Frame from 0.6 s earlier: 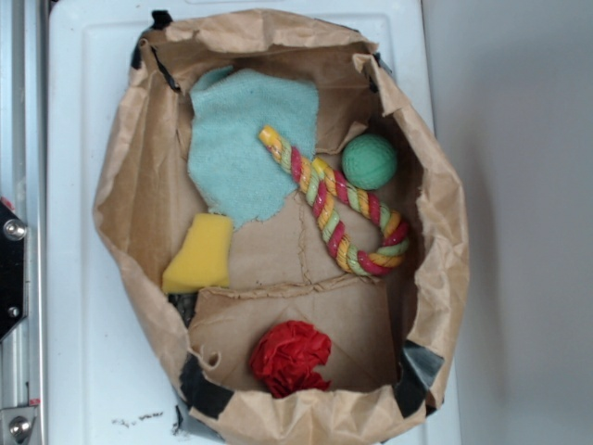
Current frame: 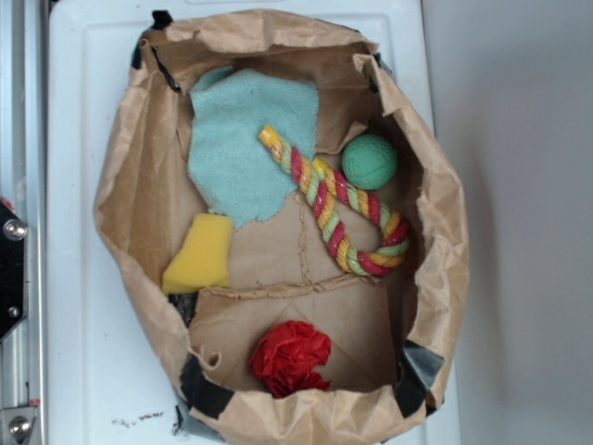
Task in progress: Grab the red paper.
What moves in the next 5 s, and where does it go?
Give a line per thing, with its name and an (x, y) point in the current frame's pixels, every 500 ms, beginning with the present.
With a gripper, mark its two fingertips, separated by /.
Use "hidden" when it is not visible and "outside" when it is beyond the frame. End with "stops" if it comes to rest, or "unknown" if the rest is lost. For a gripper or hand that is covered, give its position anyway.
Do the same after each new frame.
black robot gripper: outside outside (246, 176)/(296, 222) (237, 201)/(293, 239) (218, 287)/(278, 320) (259, 197)/(338, 202) (258, 232)/(338, 237) (256, 267)/(338, 272) (255, 301)/(338, 308) (254, 302)/(337, 309) (254, 316)/(338, 320)

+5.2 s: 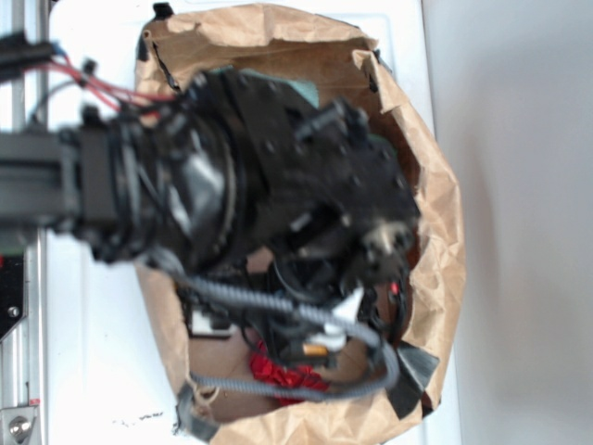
crumpled red paper: (290, 362) (289, 369) (288, 372) (287, 371) (286, 371) (289, 376) (293, 382) (281, 367) (276, 269) hidden (270, 215)
black robot gripper: (255, 329)/(338, 332) (257, 346)/(340, 347) (258, 355)/(341, 355) (259, 353)/(340, 353) (259, 357)/(337, 355) (261, 369)/(332, 363) (267, 380)/(324, 369) (256, 363)/(312, 354) (252, 269)/(302, 248) (227, 219)/(268, 188) (255, 232)/(292, 195)

